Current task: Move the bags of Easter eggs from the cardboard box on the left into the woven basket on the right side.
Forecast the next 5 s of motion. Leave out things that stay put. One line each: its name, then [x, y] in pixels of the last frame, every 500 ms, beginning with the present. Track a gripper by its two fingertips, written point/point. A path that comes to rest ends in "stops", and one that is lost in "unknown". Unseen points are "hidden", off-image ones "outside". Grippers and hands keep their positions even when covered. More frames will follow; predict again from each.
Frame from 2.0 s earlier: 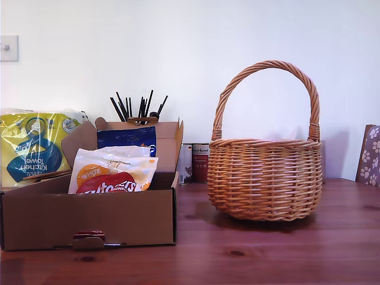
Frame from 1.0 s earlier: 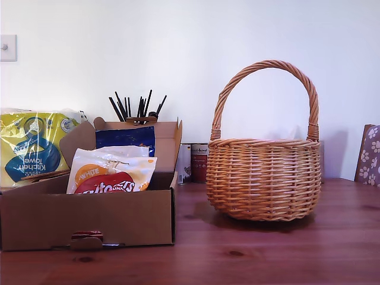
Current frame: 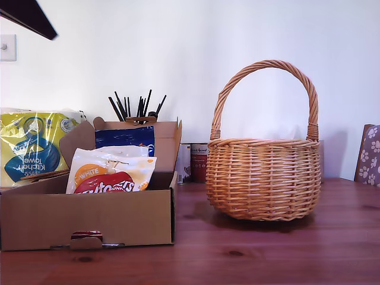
red and white Maltesers bag: [108, 194] [108, 194] [106, 194] [104, 193] [102, 190] [102, 190] [105, 185] [107, 107] [160, 51] [237, 46] [252, 81]
white sweets bag: [116, 188] [116, 188] [115, 186] [114, 183] [112, 180] [113, 179] [117, 174] [119, 101] [164, 47] [234, 39] [245, 69]
black robot gripper: [53, 39]/[56, 36] [90, 109]/[93, 107] [98, 161]/[102, 156] [100, 181]/[105, 173] [103, 194]/[108, 182] [107, 196]/[110, 185] [109, 188]/[112, 180] [115, 111]/[118, 107] [163, 58]/[163, 54] [232, 47]/[229, 45] [247, 81]/[242, 79]

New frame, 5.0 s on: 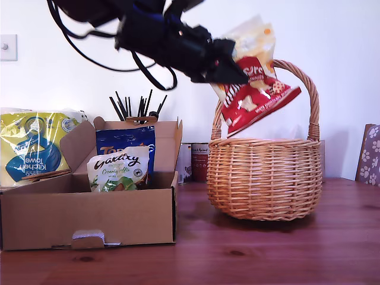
red and white Maltesers bag: [252, 81] [261, 98] [268, 117] [262, 140] [267, 150] [257, 168] stops
white sweets bag: [245, 69] [255, 89] [263, 109] [259, 131] [264, 143] [255, 164] stops
black robot gripper: [247, 81]/[242, 79] [257, 105]/[252, 102] [265, 129]/[259, 126] [263, 149]/[255, 146] [268, 147]/[250, 146] [268, 88]/[248, 91] [213, 49]/[208, 52] [162, 51]/[158, 54] [141, 68]/[137, 71] [105, 82]/[102, 85] [114, 74]/[110, 76]

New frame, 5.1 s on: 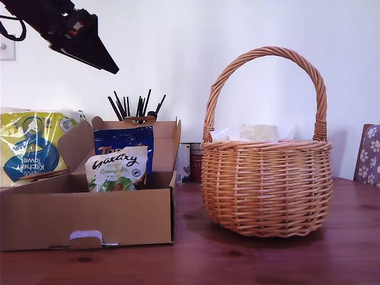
white and green Galaxy bag: [118, 182] [118, 182] [118, 182] [118, 182] [114, 182] [110, 176] [114, 90] [187, 46] [241, 70] [251, 118] [249, 142]
blue Terry's bag: [123, 172] [123, 172] [123, 172] [124, 170] [122, 170] [121, 166] [128, 82] [206, 41] [255, 56] [262, 98] [261, 123]
black robot gripper: [118, 71]/[115, 73] [122, 103]/[113, 104] [126, 135]/[112, 134] [124, 161]/[109, 161] [123, 184]/[120, 178] [119, 183]/[119, 176] [126, 96]/[126, 91] [198, 44]/[197, 41] [253, 68]/[249, 65] [265, 122]/[261, 119] [265, 148]/[260, 143]

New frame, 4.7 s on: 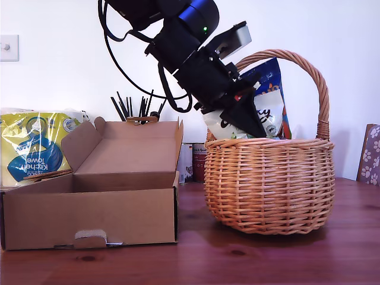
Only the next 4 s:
white and green Galaxy bag: [249, 134] [249, 148] [264, 156] [274, 155] [275, 154] [276, 155] [283, 156] stops
blue Terry's bag: [261, 116] [261, 128] [267, 129] [274, 135] [275, 136] [270, 134] [276, 135] stops
woven wicker basket: [270, 157] [270, 157] [269, 158] [270, 158] [271, 159] [271, 159] [277, 159] stops
black robot gripper: [265, 140]/[261, 136] [264, 153]/[259, 148] [276, 145]/[247, 148] [245, 62]/[226, 72] [207, 36]/[202, 39] [132, 28]/[129, 32] [58, 46]/[55, 49] outside outside

